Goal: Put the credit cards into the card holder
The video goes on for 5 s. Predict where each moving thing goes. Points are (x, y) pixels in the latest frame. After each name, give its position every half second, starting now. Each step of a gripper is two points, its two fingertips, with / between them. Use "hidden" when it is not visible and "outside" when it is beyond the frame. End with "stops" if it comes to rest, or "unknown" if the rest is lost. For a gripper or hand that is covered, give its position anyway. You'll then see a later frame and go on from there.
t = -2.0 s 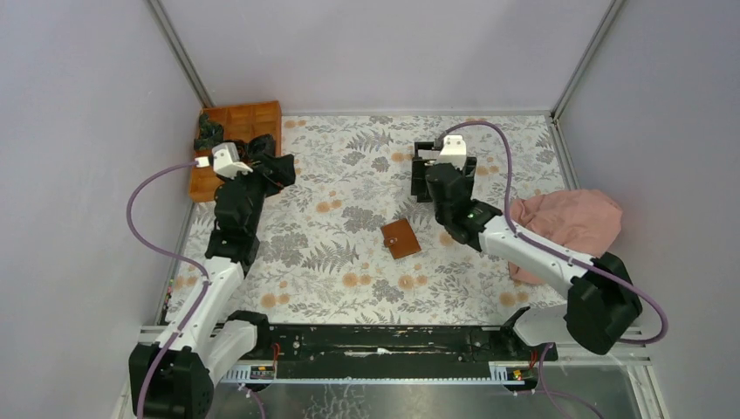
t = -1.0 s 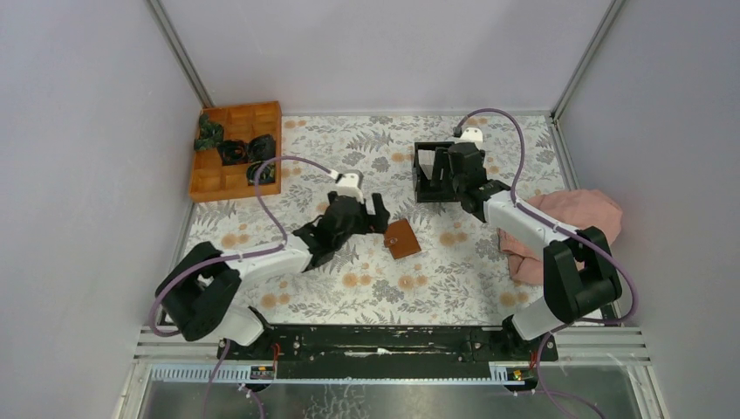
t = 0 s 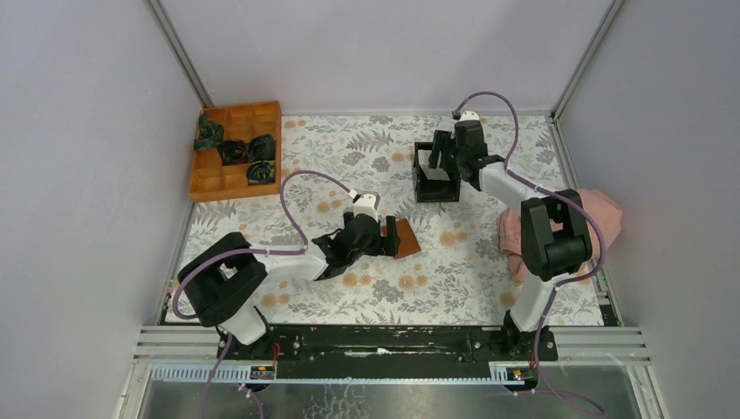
robot's right gripper: (431, 159)/(452, 160) (428, 155)/(447, 158) (428, 156)/(442, 158) (428, 156)/(438, 158) (429, 154)/(437, 156) (426, 158)/(441, 161) (428, 158)/(435, 160) stops

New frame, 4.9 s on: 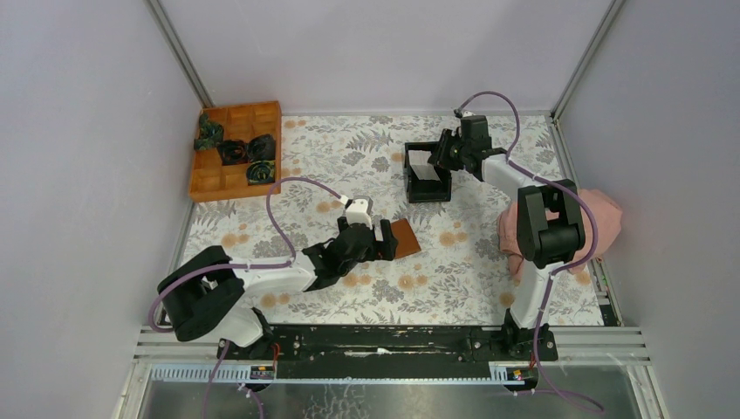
robot's left gripper: (369, 238)/(397, 240) (370, 239)/(398, 241) (370, 240)/(397, 242) (370, 241)/(398, 243) (370, 241)/(398, 243) (370, 241)/(398, 243) (371, 241)/(398, 243) (372, 229)/(400, 231) (366, 215)/(395, 216) (364, 218)/(392, 220) (365, 223)/(393, 225)
robot's right gripper: (429, 161)/(435, 162) (431, 169)/(437, 170) (434, 170)/(438, 171) (439, 167)/(443, 167) (440, 169)/(443, 169) (443, 169)/(444, 169) (445, 166)/(445, 166) (449, 152)/(449, 152) (460, 165)/(460, 165) (448, 174)/(448, 174) (443, 156)/(443, 156)

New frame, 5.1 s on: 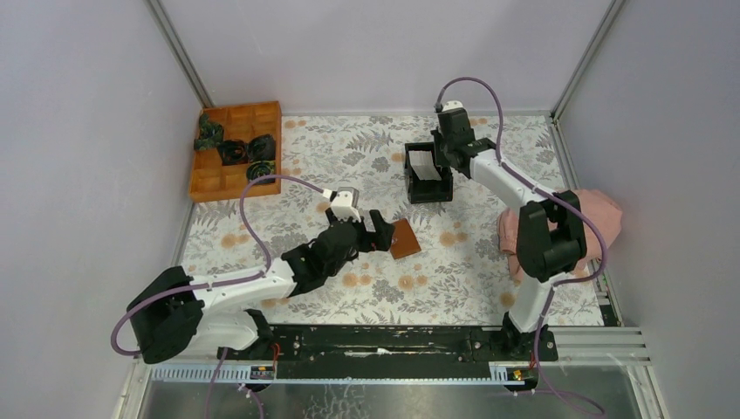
dark credit card: hidden hidden hidden hidden hidden hidden (433, 185) (421, 210) (414, 231) (409, 237) (406, 239)
robot's left gripper: (365, 223)/(394, 226) (366, 226)/(395, 229) (366, 227)/(395, 229) (366, 228)/(394, 230) (366, 228)/(394, 230) (369, 219)/(397, 220) (364, 210)/(385, 198) (378, 227)/(393, 208) (395, 243)/(408, 222) (397, 240)/(408, 218) (403, 240)/(411, 225)
robot's right gripper: (443, 156)/(443, 156) (434, 161)/(442, 159) (426, 157)/(440, 154) (431, 175)/(441, 172) (441, 173)/(441, 173) (446, 157)/(446, 157) (438, 200)/(438, 200) (419, 234)/(419, 234) (416, 237)/(416, 237) (413, 242)/(413, 242) (404, 251)/(404, 251)

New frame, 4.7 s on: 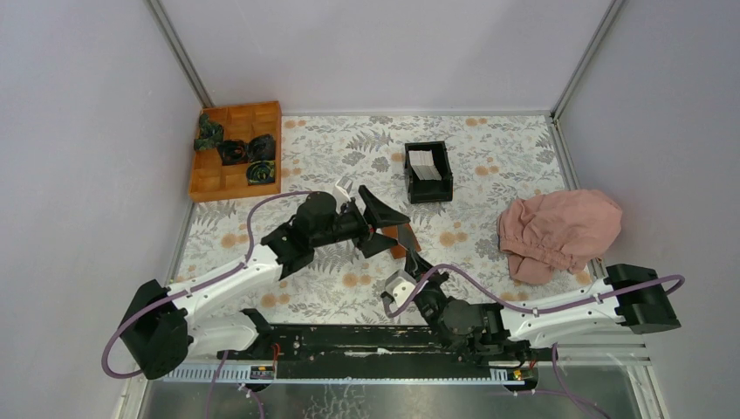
dark credit card: (406, 238) (405, 239) (395, 229) (381, 231) (369, 238) stops
robot's left gripper: (399, 241)/(409, 219) (407, 234)/(409, 231) (404, 234)/(404, 234) (377, 231)/(377, 231) (370, 238)/(370, 238) (370, 232)/(370, 232) (370, 236)/(370, 236) (373, 238)/(373, 238) (371, 235)/(371, 235) stops
robot's right gripper: (408, 248)/(408, 248) (405, 249)/(405, 249) (412, 254)/(427, 243) (416, 249)/(443, 239) (416, 238)/(422, 236) (408, 238)/(408, 238) (399, 241)/(399, 241) (394, 241)/(394, 241) (388, 238)/(388, 238) (379, 240)/(379, 240) (390, 232)/(390, 232)

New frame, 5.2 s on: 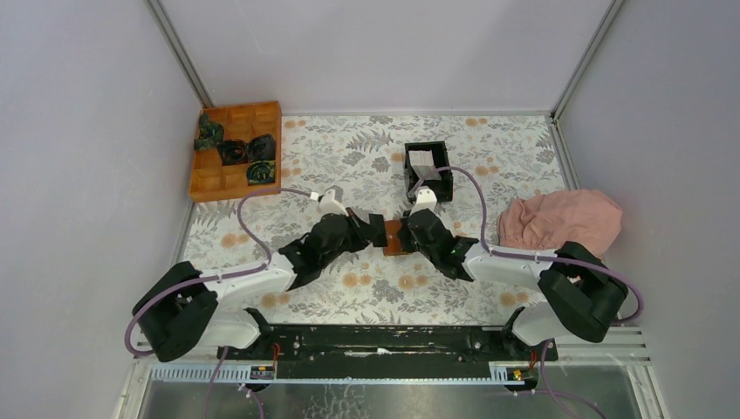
robot's left gripper: (379, 228)/(379, 228) (392, 226)/(392, 226) (391, 230)/(391, 230) (391, 228)/(391, 228) (383, 225)/(383, 225) (371, 228)/(371, 228) (361, 232)/(361, 232) stops
robot's right gripper: (399, 232)/(399, 232) (403, 240)/(403, 240) (402, 239)/(402, 239) (402, 239)/(402, 239) (401, 238)/(401, 238) (399, 237)/(399, 237) (399, 237)/(399, 237) (399, 237)/(399, 237) (386, 237)/(400, 234) stops

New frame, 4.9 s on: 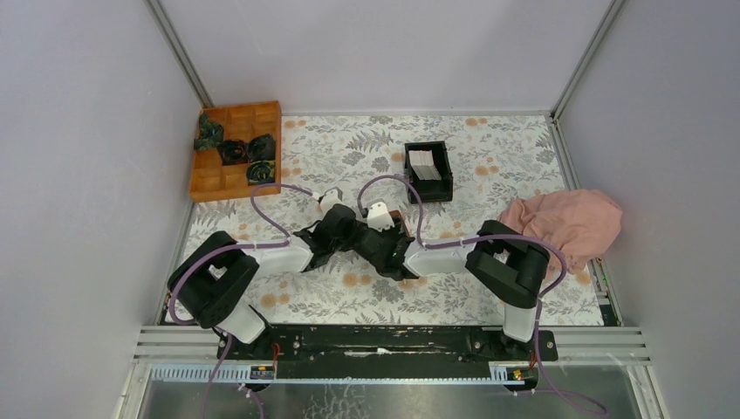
brown leather card holder: (391, 228) (391, 225) (391, 222) (391, 221) hidden hidden (379, 212) (377, 209) (383, 219) (389, 227) (392, 228)
robot's left gripper: (364, 233)/(364, 233) (363, 234)/(363, 234) (364, 232)/(364, 232) (364, 232)/(364, 232) (364, 232)/(364, 232) (363, 231)/(363, 231) (362, 231)/(362, 231) (356, 228)/(356, 228) stops
robot's right gripper: (382, 242)/(400, 235) (388, 240)/(405, 234) (391, 236)/(407, 229) (392, 231)/(407, 223) (392, 221)/(407, 213) (394, 212)/(408, 205) (393, 209)/(399, 205) (398, 208)/(398, 208) (401, 220)/(401, 220) (406, 241)/(406, 241) (412, 243)/(412, 243)

